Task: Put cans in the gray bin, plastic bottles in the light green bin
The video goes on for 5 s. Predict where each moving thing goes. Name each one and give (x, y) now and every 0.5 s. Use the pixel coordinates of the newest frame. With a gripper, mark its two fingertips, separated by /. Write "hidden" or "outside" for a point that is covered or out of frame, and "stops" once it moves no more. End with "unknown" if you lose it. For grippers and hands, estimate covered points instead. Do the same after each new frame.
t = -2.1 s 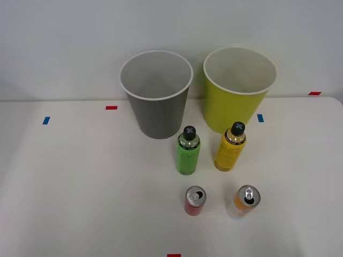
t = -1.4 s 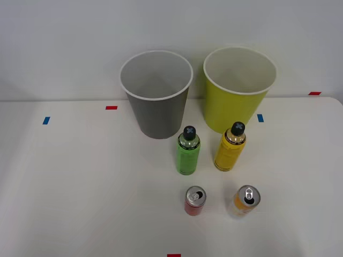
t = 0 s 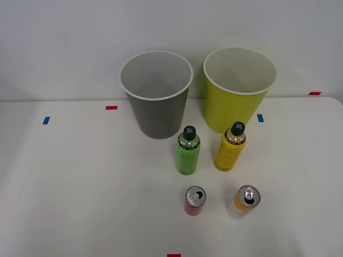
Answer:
robot's right gripper: outside outside outside outside outside outside (290, 249)/(325, 230) (264, 229)/(294, 208) (241, 213)/(270, 193) (231, 202)/(259, 182) (231, 202)/(257, 182)

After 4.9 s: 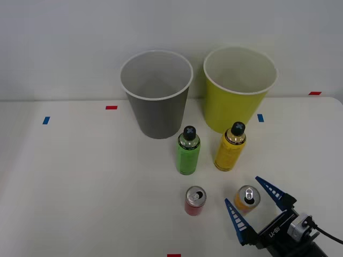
orange and white can: (244, 202) (249, 199) (251, 200) (268, 203) (275, 177) (261, 119) (223, 82) (185, 54) (155, 40) hidden hidden
robot's right gripper: (229, 202)/(257, 181) (242, 195)/(250, 189) (246, 192)/(247, 191) (262, 195)/(263, 193) (274, 167)/(276, 166) (259, 103)/(260, 103) (220, 66)/(221, 66) (180, 36)/(181, 36) (151, 26)/(152, 26) (143, 30)/(144, 29) (129, 33)/(156, 27)

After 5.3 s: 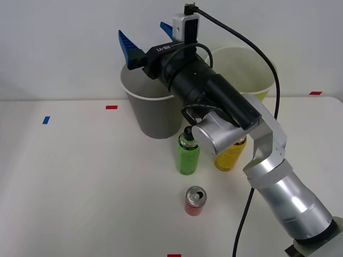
robot's right gripper: (123, 34)/(161, 27) (123, 34)/(161, 27) (124, 32)/(161, 26) (146, 30)/(181, 26) (182, 54)/(213, 52) (227, 101)/(257, 97) (272, 152)/(307, 145) (298, 186)/(339, 185) (314, 207)/outside (331, 235)/outside outside

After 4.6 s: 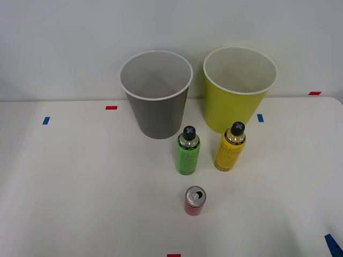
robot's right gripper: (331, 243)/outside outside outside outside outside outside outside stops

